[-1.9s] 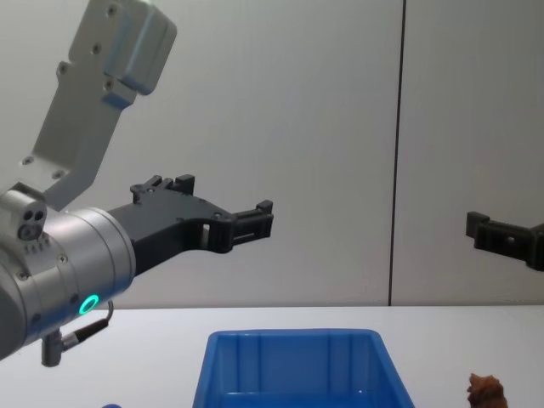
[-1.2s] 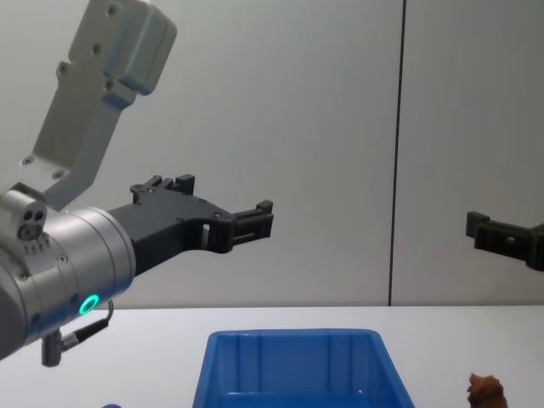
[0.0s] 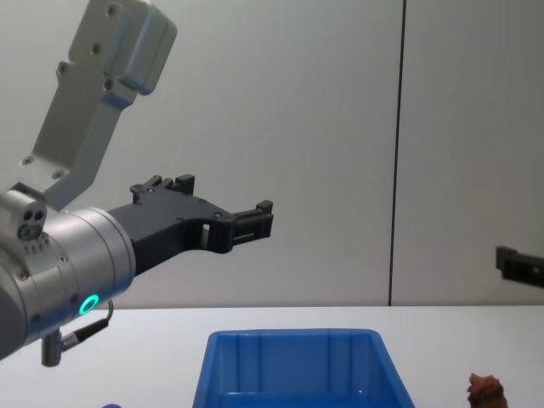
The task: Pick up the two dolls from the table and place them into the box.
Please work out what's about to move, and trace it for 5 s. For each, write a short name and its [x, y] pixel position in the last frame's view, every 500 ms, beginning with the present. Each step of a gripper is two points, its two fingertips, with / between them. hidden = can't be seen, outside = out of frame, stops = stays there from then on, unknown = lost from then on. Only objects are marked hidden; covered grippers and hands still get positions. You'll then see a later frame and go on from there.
pink toy pig: hidden hidden hidden hidden hidden hidden [529, 330] [471, 283] [354, 324] [269, 406] [269, 406]
right gripper: [504, 258]/[542, 235] [542, 329]/[542, 303] outside outside outside outside outside [466, 316]/[509, 297] [371, 311]/[419, 287] [317, 323]/[372, 289] [344, 321]/[410, 287]

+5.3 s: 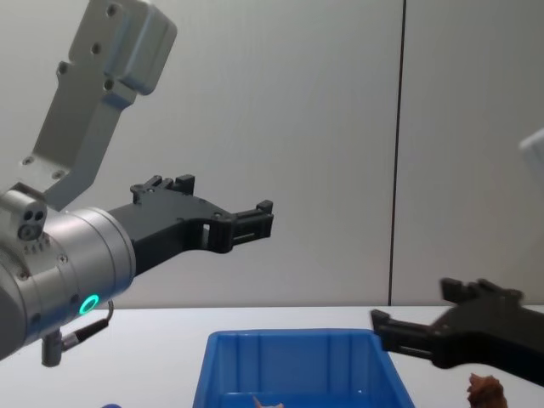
pink toy pig: [269, 406] [269, 406] [269, 406] [269, 406] [269, 406] [269, 406] [269, 406] [261, 406] [246, 405] [241, 406] [236, 406]
brown toy lion: [489, 401] [489, 401] [489, 401] [489, 401] [489, 391] [490, 365] [446, 305] [358, 312] [296, 372] [299, 384] [303, 396]
right gripper: [379, 321]/[450, 290] [438, 370]/[508, 361] [473, 399]/[542, 404] outside outside [488, 404]/[531, 400] [444, 351]/[487, 344] [366, 325]/[408, 311] [329, 329]/[377, 307] [364, 320]/[426, 298] [400, 312]/[475, 288]

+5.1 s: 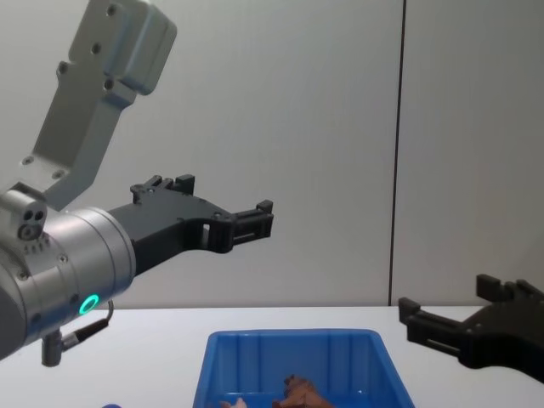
small blue toy: [111, 406] [111, 406] [111, 406] [111, 406] hidden hidden hidden [105, 406] [122, 371] [145, 325] [177, 300]
left gripper: [187, 184]/[266, 210] [154, 220]/[232, 243] [120, 256]/[197, 276] [91, 295]/[167, 312] [78, 345]/[153, 361] outside outside outside outside outside [162, 266]/[188, 271]
right gripper: [407, 310]/[485, 286] [416, 310]/[495, 286] [425, 309]/[505, 286] [433, 309]/[513, 286] stops

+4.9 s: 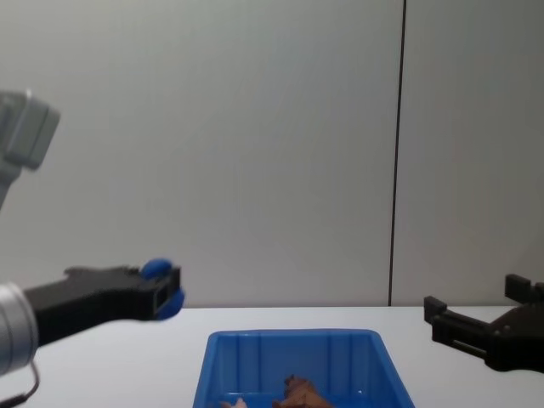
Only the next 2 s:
small blue toy: [162, 289] [235, 343] [307, 398] hidden hidden
left gripper: [150, 274]/[174, 279] [210, 235]/[242, 242] [270, 197]/[310, 205] [278, 194]/[331, 203] [286, 190]/[352, 201]

